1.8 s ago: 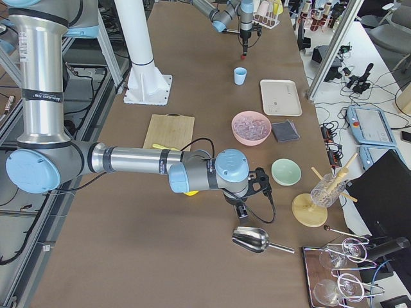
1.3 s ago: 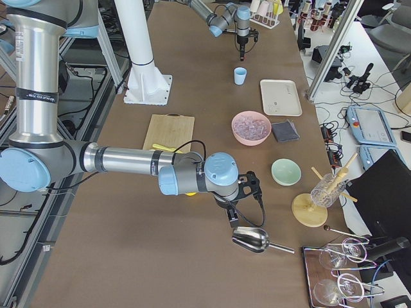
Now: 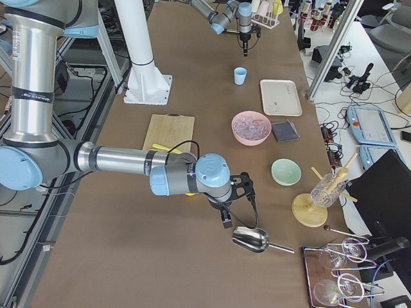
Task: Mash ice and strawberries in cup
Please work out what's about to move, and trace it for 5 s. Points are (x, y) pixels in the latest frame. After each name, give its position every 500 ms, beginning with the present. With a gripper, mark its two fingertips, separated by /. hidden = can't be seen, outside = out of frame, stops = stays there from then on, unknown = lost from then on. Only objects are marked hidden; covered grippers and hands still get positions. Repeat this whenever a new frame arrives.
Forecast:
robot's left gripper: (244, 53)/(244, 56) (250, 50)/(251, 52) (248, 54)/(250, 56) (246, 56)/(248, 58) (243, 64)/(245, 65) (242, 66)/(246, 69) (239, 58)/(245, 63) (242, 40)/(245, 46) (243, 23)/(244, 29) (242, 24)/(242, 30) (238, 28)/(238, 34)

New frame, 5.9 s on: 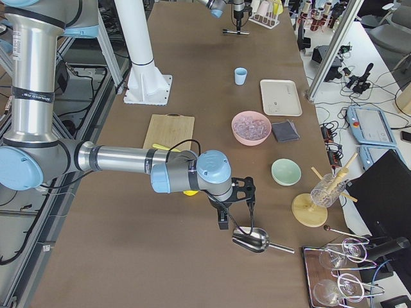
steel muddler with black tip: (236, 32) (248, 30) (259, 29) (259, 31) (259, 34) (257, 40) (255, 48) (254, 50) (253, 52) (251, 56) (252, 57)
robot's left gripper: (238, 32)/(238, 34) (247, 30)/(246, 32) (264, 28)/(264, 30) (271, 33)/(272, 34) (266, 30)/(267, 31) (259, 34)/(260, 37) (258, 45)/(259, 48) (255, 53)/(256, 56) (256, 49)/(257, 52) (255, 52)/(256, 54) (254, 53)/(254, 55)
robot's right gripper: (225, 199)/(226, 223) (224, 199)/(225, 223) (223, 200)/(224, 224) (219, 199)/(220, 223) (212, 201)/(212, 225) (210, 201)/(209, 225) stops

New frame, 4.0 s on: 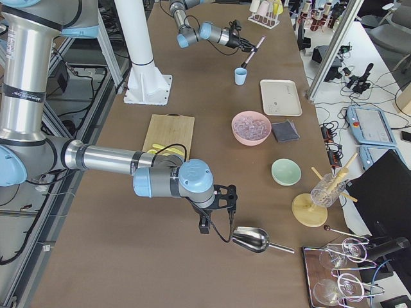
steel muddler with black tip: (253, 53) (251, 57) (253, 56) (259, 44) (248, 36) (237, 28) (231, 24) (231, 27) (231, 29) stops
robot's left gripper: (256, 49)/(257, 51) (255, 53)/(256, 55) (254, 52)/(255, 54) (265, 41)/(266, 43) (253, 30)/(254, 32) (236, 21)/(236, 23) (234, 23)/(234, 26) (240, 11)/(240, 16) outside outside outside

